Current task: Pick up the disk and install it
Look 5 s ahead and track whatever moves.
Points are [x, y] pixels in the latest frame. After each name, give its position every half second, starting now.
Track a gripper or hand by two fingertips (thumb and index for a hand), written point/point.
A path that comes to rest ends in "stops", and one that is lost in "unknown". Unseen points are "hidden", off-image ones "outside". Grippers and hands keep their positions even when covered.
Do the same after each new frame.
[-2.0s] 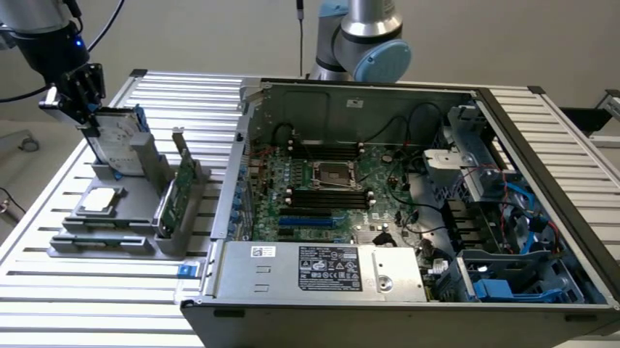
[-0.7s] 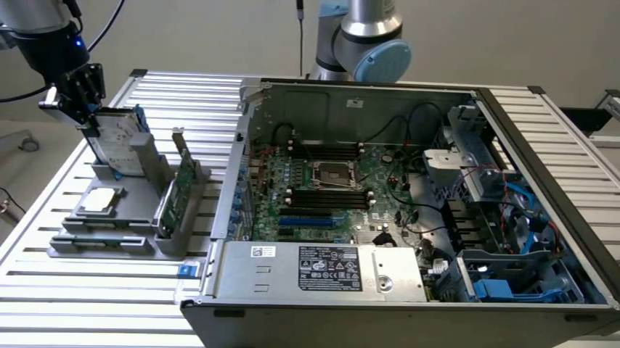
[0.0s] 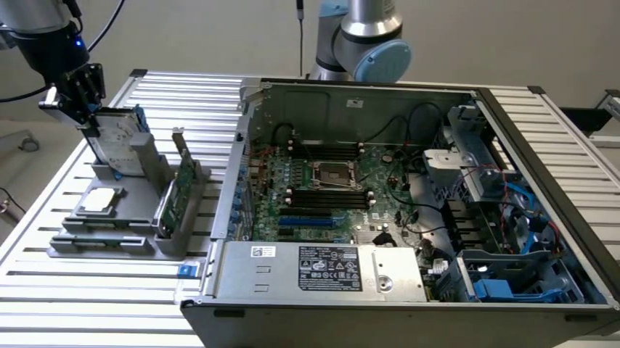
hard disk in blue caddy: [119, 143] [118, 141] [116, 135] [111, 125] [107, 112] [103, 98] [100, 85] [110, 74] [121, 63] [132, 52] [144, 50]
gripper: [100, 128]/[94, 136] [100, 127]/[94, 135] [96, 118]/[90, 126] [90, 107]/[84, 114] [85, 94]/[78, 102] [79, 81]/[72, 89] [77, 67]/[69, 75] [84, 54]/[77, 61] [94, 41]/[86, 47] [106, 32]/[99, 39] [119, 25]/[112, 32]

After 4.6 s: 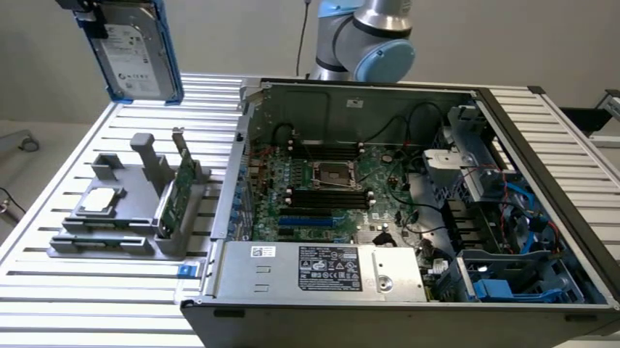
hard disk in blue caddy: [134, 50] [146, 51] [159, 51] [172, 51] [186, 54] [203, 56] [220, 58] [237, 60] [253, 61] [270, 63] [288, 66]
gripper: [109, 31]/[101, 37] [122, 24]/[115, 31] [135, 25]/[129, 32] [148, 29]/[142, 36] [162, 33]/[156, 40] [178, 36]/[173, 43] [194, 38]/[190, 46] [211, 40]/[207, 47] [228, 41]/[225, 49] [246, 42]/[243, 50] [263, 44]/[261, 52]

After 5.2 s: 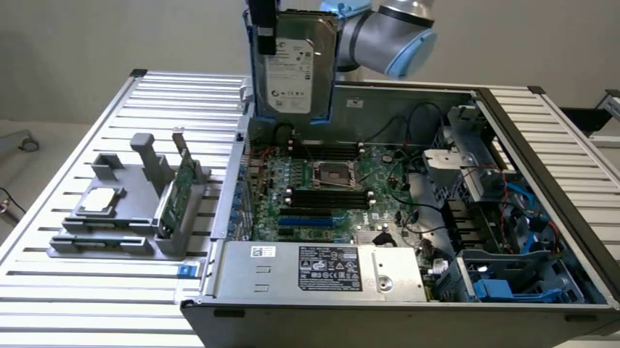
hard disk in blue caddy: [294, 67] [307, 72] [319, 79] [331, 85] [343, 91] [355, 98] [367, 105] [380, 113] [393, 122] [408, 132] [423, 143]
human hand: outside outside outside outside outside outside [549, 265]/[538, 245] [544, 249]/[552, 237] [541, 240]/[560, 233] outside outside
gripper: [269, 46]/[268, 54] [282, 51]/[281, 60] [293, 57]/[292, 66] [304, 64]/[304, 73] [314, 70]/[314, 80] [324, 77]/[325, 88] [335, 85]/[337, 96] [347, 92]/[349, 104] [359, 100]/[361, 112] [372, 108]/[375, 122] [385, 117]/[389, 131]

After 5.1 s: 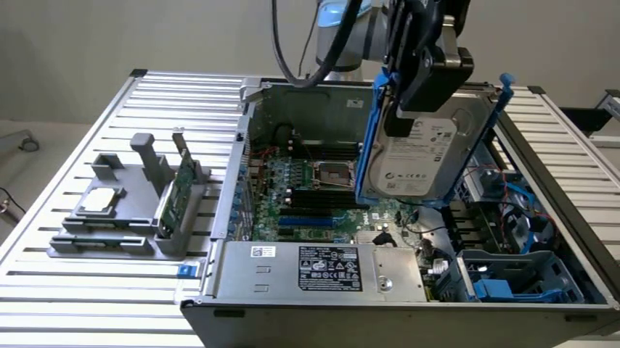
hard disk in blue caddy: [426, 145] [440, 154] [457, 164] [476, 176] [498, 186] [519, 192] [534, 198] [541, 205] [544, 209] [545, 213] [547, 216]
gripper: [388, 119]/[392, 133] [402, 129]/[407, 144] [417, 140]/[423, 156] [435, 151]/[443, 169] [460, 162]/[469, 181] [484, 167]/[495, 186] [506, 172]/[518, 190] [515, 178]/[527, 197] [521, 182]/[533, 201] [527, 187]/[540, 207] [528, 192]/[541, 212]

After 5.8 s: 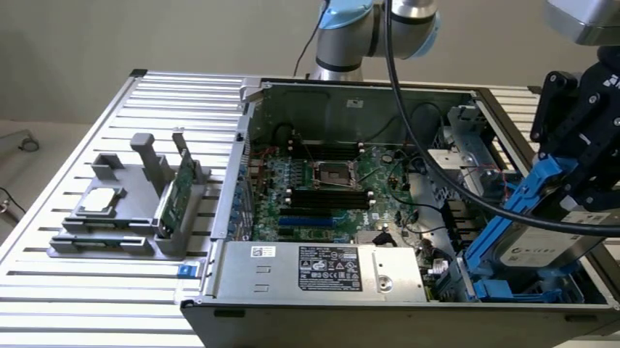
hard disk in blue caddy: [549, 222] [547, 228] [544, 233] [541, 236] [537, 240] [533, 243] [521, 258] [502, 279] stops
gripper: [530, 196]/[543, 216] [527, 201]/[540, 221] [528, 203]/[540, 223] [524, 207]/[537, 227] [521, 210]/[533, 230] [518, 212]/[530, 231] [515, 213]/[526, 232] [510, 207]/[529, 239] [508, 206]/[527, 238] [508, 206]/[526, 237] [513, 218]/[517, 226]

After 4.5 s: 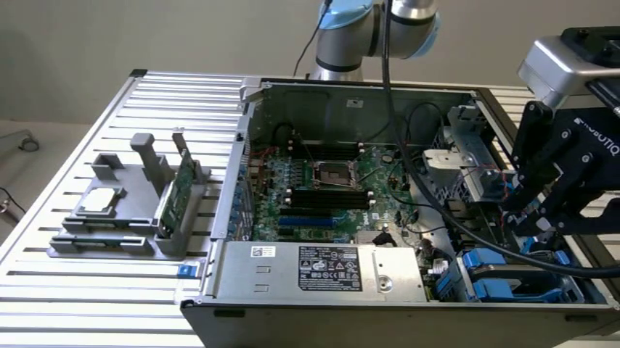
gripper: [508, 206]/[526, 237] [513, 218]/[517, 226] [519, 225]/[519, 225] [524, 230]/[525, 230] [525, 235]/[526, 236] [525, 240]/[525, 241] [524, 245]/[524, 246] [522, 251]/[522, 252] [520, 258]/[521, 259] [518, 264]/[518, 265] [517, 266]/[518, 266]

